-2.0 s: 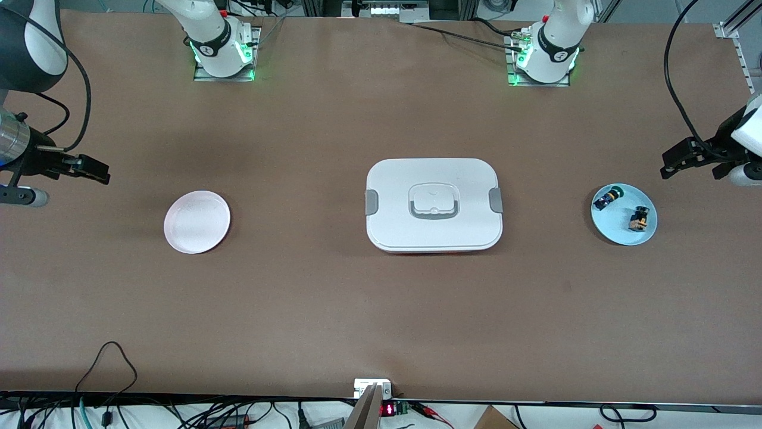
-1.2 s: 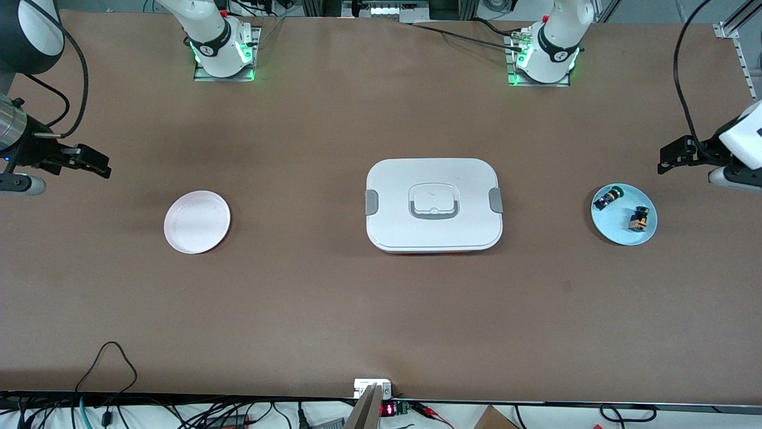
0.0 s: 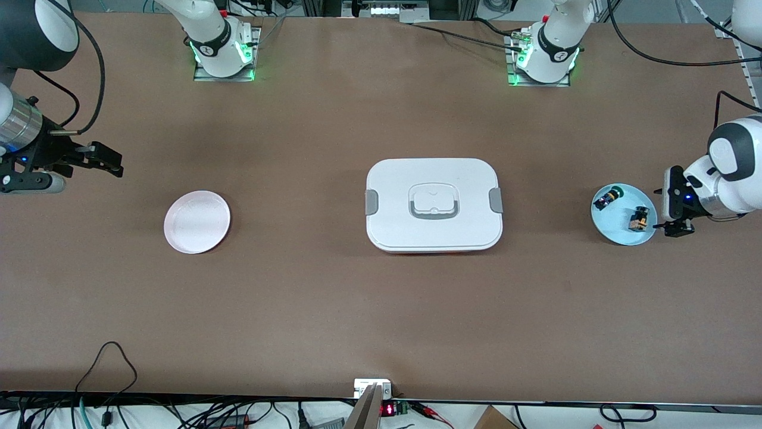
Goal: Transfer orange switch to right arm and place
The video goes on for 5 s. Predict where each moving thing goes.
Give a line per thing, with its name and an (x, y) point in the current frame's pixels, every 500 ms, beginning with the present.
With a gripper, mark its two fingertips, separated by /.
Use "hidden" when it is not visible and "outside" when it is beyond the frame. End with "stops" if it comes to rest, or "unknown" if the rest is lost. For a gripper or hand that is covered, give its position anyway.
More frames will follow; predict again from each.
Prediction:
orange and black switch: (639, 218) (639, 218) (639, 218) (639, 218) (626, 219) (600, 221) (540, 225) (452, 205) (386, 189) (354, 181) (342, 179)
robot's left gripper: (657, 194)/(657, 226) (655, 203)/(649, 231) (650, 206)/(644, 234) (646, 206)/(640, 234) (643, 211)/(638, 232) (605, 210)/(606, 233) (537, 213)/(542, 240) (437, 184)/(439, 218) (368, 169)/(374, 205) (341, 161)/(348, 196) (333, 159)/(340, 195)
robot's right gripper: (73, 173)/(118, 173) (72, 174)/(118, 174) (73, 174)/(118, 174) (74, 173)/(120, 172) (79, 171)/(123, 170) (132, 173)/(168, 167) (207, 167)/(228, 155) (254, 172)/(258, 159) (290, 174)/(286, 159) (313, 181)/(303, 171) (336, 174)/(324, 168)

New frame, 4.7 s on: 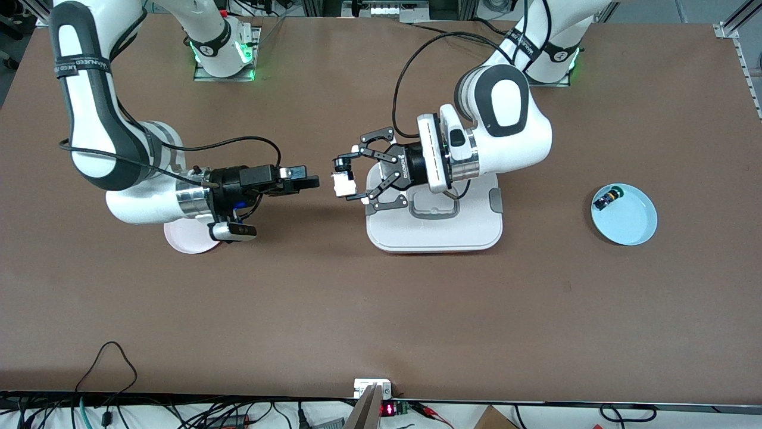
orange and black switch: (344, 179) (341, 179) (338, 180) (338, 181) (339, 182) (337, 184) (326, 189) (298, 195) (264, 194) (227, 193) (189, 206)
robot's left gripper: (339, 161)/(346, 197) (333, 160)/(340, 196) (333, 161)/(340, 197) (333, 164)/(341, 199) (334, 165)/(341, 201) (351, 171)/(364, 220) (478, 232)/(500, 278) (582, 249)/(609, 288) (639, 236)/(670, 266) (685, 191)/(728, 210) (670, 169)/(717, 168)
robot's right gripper: (320, 180)/(308, 172) (338, 175)/(326, 170) (343, 173)/(334, 169) (348, 172)/(343, 169) (349, 174)/(344, 171) (349, 175)/(344, 173) (338, 182)/(333, 179) (306, 191)/(306, 185) (265, 191)/(268, 182) (223, 193)/(228, 181) (178, 209)/(182, 196)

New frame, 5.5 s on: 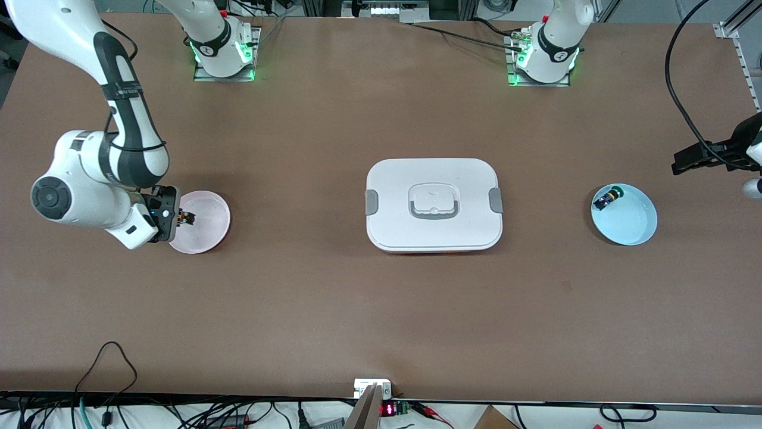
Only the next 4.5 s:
orange and black switch: (182, 217) (194, 220) (202, 219) stops
robot's right gripper: (175, 224)/(177, 211) (187, 228)/(189, 216) (197, 228)/(198, 215) (178, 240)/(189, 210) (152, 229)/(178, 202) (140, 200)/(175, 190) (93, 181)/(138, 175) (51, 181)/(94, 184) (57, 171)/(101, 173) (62, 159)/(106, 160)

